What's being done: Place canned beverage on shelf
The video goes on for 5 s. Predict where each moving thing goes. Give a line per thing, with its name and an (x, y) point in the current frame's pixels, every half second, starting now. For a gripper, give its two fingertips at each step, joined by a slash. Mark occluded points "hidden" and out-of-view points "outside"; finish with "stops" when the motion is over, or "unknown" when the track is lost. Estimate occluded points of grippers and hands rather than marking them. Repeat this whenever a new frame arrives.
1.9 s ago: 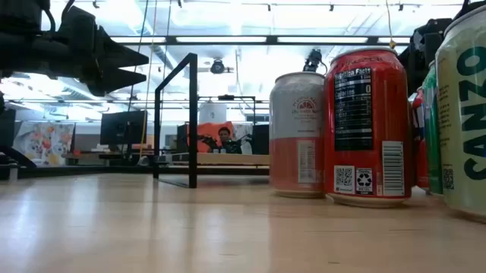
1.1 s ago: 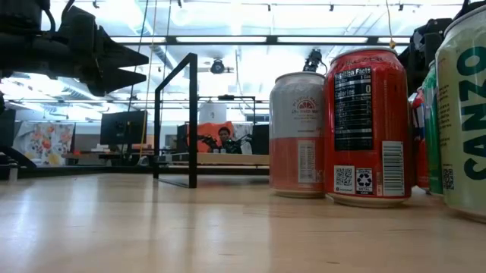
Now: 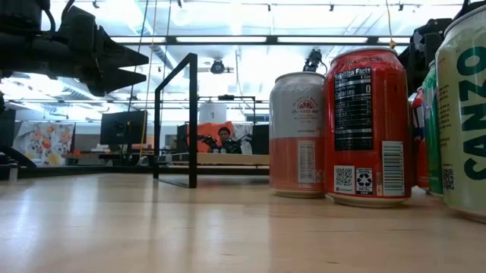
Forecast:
robot's left gripper: (147, 77)/(149, 60) (147, 77)/(149, 60) (147, 82)/(148, 56) (148, 77)/(147, 49) (178, 42)/(166, 7) (226, 36)/outside (284, 50)/(290, 16) (304, 79)/(322, 45) (304, 96)/(320, 73) (301, 117)/(311, 108) (294, 121)/(303, 114)
robot's right gripper: (362, 72)/(360, 83) (362, 72)/(360, 83) (362, 72)/(360, 83) (362, 62)/(361, 74) (364, 45)/(361, 67) (380, 32)/(363, 63) (369, 54)/(356, 75) (369, 44)/(356, 64) (379, 60)/(361, 72) (380, 68)/(361, 78) (380, 71)/(361, 80)

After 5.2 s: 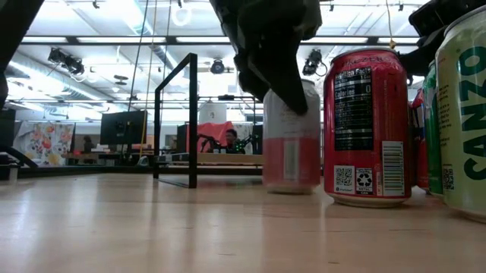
white and pink can: (292, 136) (288, 88) (256, 87) (232, 68) (218, 79) (205, 99) (204, 124) (199, 123) (197, 123) stops
robot's left gripper: (290, 117)/(301, 109) (284, 77)/(298, 68) (258, 74)/(267, 71) (235, 51)/(244, 48) (203, 80)/(217, 74) (202, 93)/(216, 87) (202, 113)/(215, 106) (196, 114)/(208, 110) (192, 114)/(204, 111) (191, 114)/(206, 110) (196, 107)/(212, 102)

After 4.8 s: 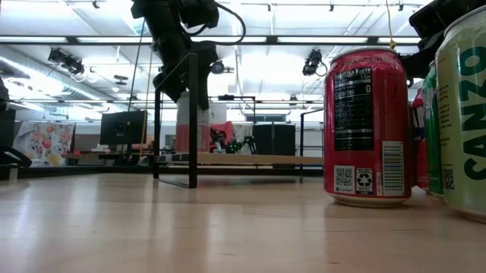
red cola can: (368, 127) (368, 127) (368, 127) (368, 127) (368, 127) (368, 127) (368, 127) (367, 127) (366, 127) (357, 130) (282, 100)
robot's left gripper: (191, 114)/(207, 110) (210, 85)/(224, 80) (227, 66)/(239, 52) (266, 65)/(280, 35) (316, 48)/(337, 5) (338, 60)/(362, 22) (357, 70)/(386, 30) (363, 99)/(392, 74) (359, 104)/(385, 83) (348, 108)/(369, 91) (289, 80)/(299, 74)

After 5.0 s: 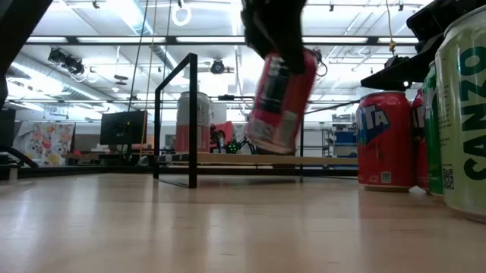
red cola can: (282, 100) (251, 85) (237, 86) (223, 86) (219, 97) (226, 89) (230, 93) (222, 100) (216, 109) (216, 114) (216, 114)
robot's left gripper: (289, 80)/(299, 74) (261, 68)/(266, 65) (254, 63)/(258, 63) (225, 68)/(235, 65) (218, 84)/(229, 78) (231, 71)/(240, 59) (223, 79)/(247, 65) (213, 88)/(237, 80) (210, 96)/(233, 91) (211, 100)/(233, 95) (214, 99)/(230, 95)

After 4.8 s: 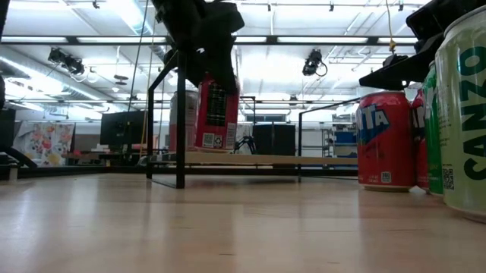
robot's left gripper: (214, 99)/(231, 96) (212, 100)/(227, 94) (210, 100)/(225, 95) (208, 101)/(225, 97) (209, 99)/(225, 96) (213, 88)/(229, 83) (239, 48)/(257, 32) (279, 65)/(299, 44) (310, 62)/(332, 40) (322, 59)/(348, 38) (332, 104)/(363, 96)
robot's right gripper: (377, 76)/(358, 83) (377, 77)/(358, 83) (378, 76)/(358, 83) (378, 76)/(358, 83) (378, 76)/(358, 83) (378, 76)/(358, 83) (378, 76)/(358, 83) (376, 76)/(359, 84) (380, 71)/(364, 83) (388, 93)/(375, 104) (373, 106)/(364, 112)

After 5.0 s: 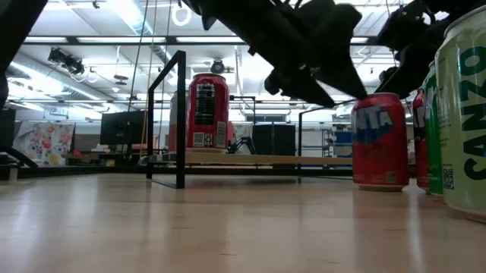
red Fanta can: (380, 142) (383, 142) (385, 143) (385, 143) (384, 143) (378, 144) (370, 134) (362, 108) (363, 94) (364, 89) (365, 83)
robot's left gripper: (332, 104)/(363, 96) (325, 101)/(354, 97) (315, 92)/(341, 86) (301, 79)/(320, 75) (300, 93)/(312, 98) (301, 92)/(317, 92) (297, 93)/(321, 90) (304, 98)/(335, 103) (325, 103)/(359, 98) (324, 107)/(363, 97) (340, 116)/(378, 119)
robot's right gripper: (373, 106)/(364, 112) (366, 108)/(360, 114) (373, 93)/(361, 101) (365, 99)/(349, 104) (379, 121)/(360, 126) (380, 135)/(373, 139) (367, 138)/(369, 142) (358, 96)/(358, 108) (352, 75)/(351, 93) (362, 74)/(358, 92) (377, 73)/(371, 91)

